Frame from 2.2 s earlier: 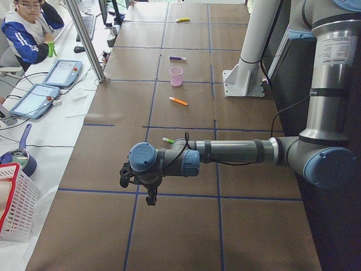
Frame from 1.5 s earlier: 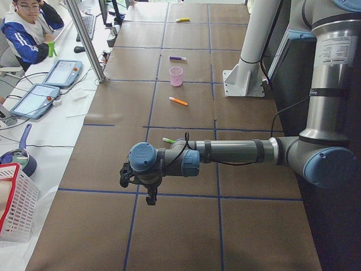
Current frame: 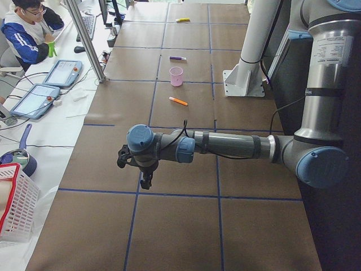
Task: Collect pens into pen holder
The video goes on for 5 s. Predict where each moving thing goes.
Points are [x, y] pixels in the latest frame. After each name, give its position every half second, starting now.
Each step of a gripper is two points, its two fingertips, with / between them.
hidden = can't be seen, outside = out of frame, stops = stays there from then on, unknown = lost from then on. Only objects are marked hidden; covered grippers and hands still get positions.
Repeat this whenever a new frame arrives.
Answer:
robot's left gripper: [150, 185]/[155, 166] [146, 159]/[154, 144] [142, 142]/[152, 128] [148, 139]/[158, 127] [146, 136]/[157, 125] [151, 134]/[161, 124] [158, 136]/[165, 125] [159, 143]/[165, 132] [163, 145]/[169, 134] stops

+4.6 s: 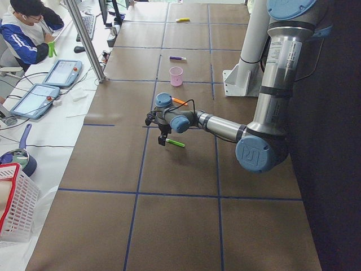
green pen: [174, 142] [174, 142] [174, 142] [171, 136] [167, 125] [162, 114] [155, 89] [157, 76] [164, 73] [172, 70] [174, 71]
robot's left gripper: [164, 146]/[170, 134] [165, 145]/[170, 136] [166, 145]/[170, 138] [168, 143]/[169, 140] [168, 138]/[169, 136] [157, 115]/[158, 113] [147, 81]/[148, 80] [147, 68]/[150, 66] [157, 60]/[159, 58] [165, 58]/[167, 57] [168, 58]/[170, 57]

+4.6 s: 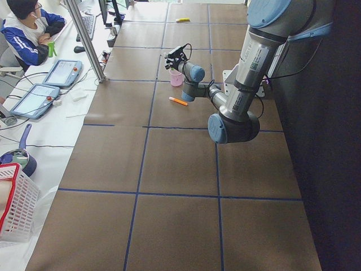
robot's left gripper: [166, 58]/[168, 57] [168, 58]/[170, 57] [169, 61]/[171, 60] [169, 63]/[173, 60] [167, 63]/[177, 55] [166, 57]/[175, 49] [160, 57]/[169, 49] [158, 65]/[167, 56] [156, 76]/[165, 67] stops
robot's right gripper: [179, 0]/outside [179, 0]/outside [179, 1]/outside [179, 1]/outside [179, 1]/outside [179, 2]/outside [179, 9]/[178, 5] [180, 12]/[178, 8] [179, 15]/[177, 11] [179, 18]/[177, 14] [180, 21]/[177, 17]

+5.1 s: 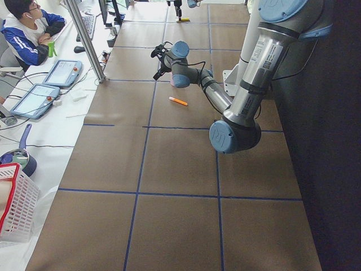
yellow pen: [183, 20] [183, 20] [183, 20] [183, 20] [183, 20] [182, 19] [181, 19] [176, 15] [168, 11] [161, 13] [160, 31]
robot's left gripper: [156, 79]/[165, 70] [156, 80]/[165, 71] [156, 81]/[165, 72] [156, 81]/[165, 72] [156, 82]/[165, 72] [156, 82]/[165, 72] [156, 82]/[165, 72] [158, 84]/[167, 75] [160, 94]/[169, 85] [160, 99]/[169, 90] [161, 99]/[169, 90]
robot's right gripper: [180, 21]/[177, 17] [179, 22]/[177, 18] [179, 22]/[177, 18] [179, 22]/[178, 19] [179, 22]/[178, 19] [179, 22]/[178, 20] [178, 21]/[177, 20] [171, 17]/[171, 16] [162, 9]/[162, 9] [152, 8]/[152, 8] [150, 24]/[149, 24]

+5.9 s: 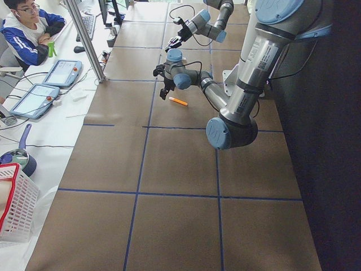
robot's left gripper: [164, 100]/[172, 91] [165, 100]/[173, 92] [165, 100]/[173, 92] [165, 100]/[173, 92] [165, 99]/[173, 91] [168, 99]/[175, 91] [169, 102]/[176, 94] stops
robot's right gripper: [164, 51]/[164, 50] [168, 59]/[167, 58] [170, 63]/[169, 62] [172, 65]/[169, 61] [171, 61]/[167, 57] [167, 51]/[165, 46] [167, 44]/[167, 38] [166, 40]/[167, 34] stops

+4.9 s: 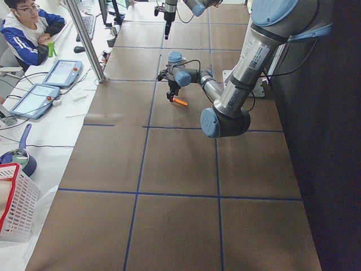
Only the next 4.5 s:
orange pen: [178, 101] [179, 101] [179, 101] [176, 96] [166, 84] [165, 76] [170, 72] [173, 73] [175, 74] [177, 76]
robot's left gripper: [172, 102]/[177, 96] [173, 103]/[177, 98] [174, 102]/[177, 98] [174, 98]/[175, 96] [161, 84]/[162, 82] [154, 67]/[156, 66] [161, 63]/[163, 61] [168, 59]/[170, 58] [170, 62]/[172, 60] [172, 64]/[174, 62]

